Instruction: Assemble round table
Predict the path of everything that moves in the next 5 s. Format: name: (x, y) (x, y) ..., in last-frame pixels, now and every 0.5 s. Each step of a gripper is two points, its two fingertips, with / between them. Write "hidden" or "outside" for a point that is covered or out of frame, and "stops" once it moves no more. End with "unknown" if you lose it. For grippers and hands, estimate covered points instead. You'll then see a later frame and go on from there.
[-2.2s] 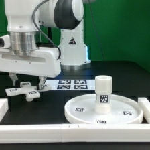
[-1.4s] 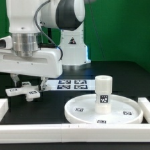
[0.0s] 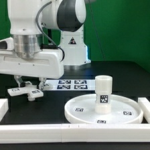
white cross-shaped table base: (30, 90) (55, 79) (75, 71) (83, 70) (90, 68) (97, 66) (101, 66) (102, 68) (101, 70) (100, 72) (100, 74)
white round tabletop: (104, 111) (104, 111) (104, 111) (104, 111) (104, 111) (104, 111) (103, 111) (103, 112) (102, 112) (101, 113) (101, 113)
white cylindrical table leg: (104, 94) (104, 94) (104, 94) (104, 94) (104, 94) (104, 94) (103, 95) (102, 95) (102, 96) (101, 96) (100, 97)
gripper: (23, 89)/(37, 90) (44, 78)/(58, 80) (72, 69)/(87, 70) (77, 66)/(92, 67) (91, 58)/(108, 58) (92, 63)/(109, 64) (92, 63)/(109, 64) (94, 66)/(112, 66) (93, 71)/(110, 72) (91, 73)/(109, 74) (91, 73)/(109, 74)

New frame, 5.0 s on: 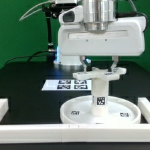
white cross-shaped table base: (100, 74) (100, 74) (102, 74) (104, 75) (105, 75) stops
white round tabletop: (101, 113) (101, 113) (102, 113) (103, 113) stops
white cylindrical table leg: (100, 97) (100, 97) (101, 97) (103, 97) stops
gripper: (91, 73)/(109, 74) (92, 73)/(109, 74) (96, 73)/(108, 75) (102, 73)/(108, 76) (104, 72)/(105, 76) (110, 73)/(101, 76) (110, 72)/(100, 76) (110, 65)/(98, 70) (110, 64)/(101, 68) (103, 63)/(110, 67) (98, 65)/(114, 65)

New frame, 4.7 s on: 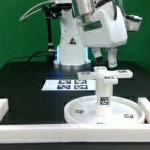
white cross-shaped table base: (105, 76) (105, 76) (105, 76) (105, 76) (105, 76) (105, 76) (105, 76) (105, 75) (105, 76) (103, 75) (101, 76)
white round tabletop: (104, 113) (104, 113) (104, 113) (104, 113) (104, 113) (104, 113) (104, 113) (104, 113) (104, 113) (103, 113) (101, 113)
white cylindrical table leg: (104, 97) (104, 97) (104, 97) (104, 97) (104, 97) (104, 97) (104, 96) (104, 96) (104, 96) (103, 96) (101, 97)
gripper: (101, 64)/(112, 66) (94, 65)/(116, 65) (91, 65)/(119, 65) (91, 67)/(117, 64) (94, 68)/(114, 64) (94, 70)/(111, 65) (98, 72)/(115, 67) (99, 74)/(116, 70) (95, 75)/(113, 70) (94, 75)/(111, 71) (98, 73)/(107, 71)

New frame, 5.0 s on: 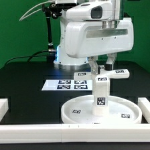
white cross-shaped table base: (101, 76) (98, 76) (97, 76) (97, 76) (97, 76) (97, 76) (97, 76) (97, 76) (96, 76) (94, 76) (97, 76)
white round tabletop: (101, 113) (98, 113) (97, 113) (97, 113) (97, 113) (97, 113) (97, 113) (97, 113) (97, 113) (94, 113) (97, 113)
white cylindrical table leg: (101, 97) (98, 97) (96, 97) (96, 97) (96, 97) (96, 97) (96, 97) (96, 97) (96, 97) (94, 96) (97, 96)
gripper: (98, 73)/(107, 71) (102, 72)/(102, 72) (100, 72)/(101, 72) (88, 74)/(108, 71) (82, 74)/(104, 70) (82, 75)/(104, 71) (84, 75)/(106, 71) (84, 76)/(106, 73) (82, 78)/(105, 74) (85, 77)/(101, 75) (87, 76)/(105, 75)

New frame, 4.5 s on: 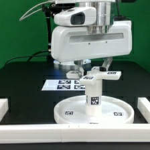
white cross-shaped table base: (94, 76) (97, 76) (99, 76) (101, 76) (104, 76) stops
white round tabletop: (94, 113) (97, 113) (100, 112) (102, 113) (104, 113) stops
white cylindrical table leg: (94, 96) (97, 96) (100, 96) (101, 96) (103, 96) stops
gripper: (85, 77)/(101, 75) (87, 76)/(105, 75) (91, 75)/(109, 77) (94, 75)/(109, 78) (100, 74)/(109, 78) (104, 74)/(107, 79) (108, 75)/(102, 79) (109, 75)/(101, 79) (113, 67)/(103, 73) (113, 66)/(105, 71) (109, 65)/(117, 68)

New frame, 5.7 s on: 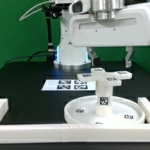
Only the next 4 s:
gripper: (99, 66)/(124, 66) (98, 65)/(127, 65) (94, 66)/(121, 64) (93, 66)/(115, 63) (97, 66)/(111, 63) (100, 69)/(112, 65) (100, 73)/(113, 68) (98, 75)/(111, 70) (96, 76)/(109, 71)

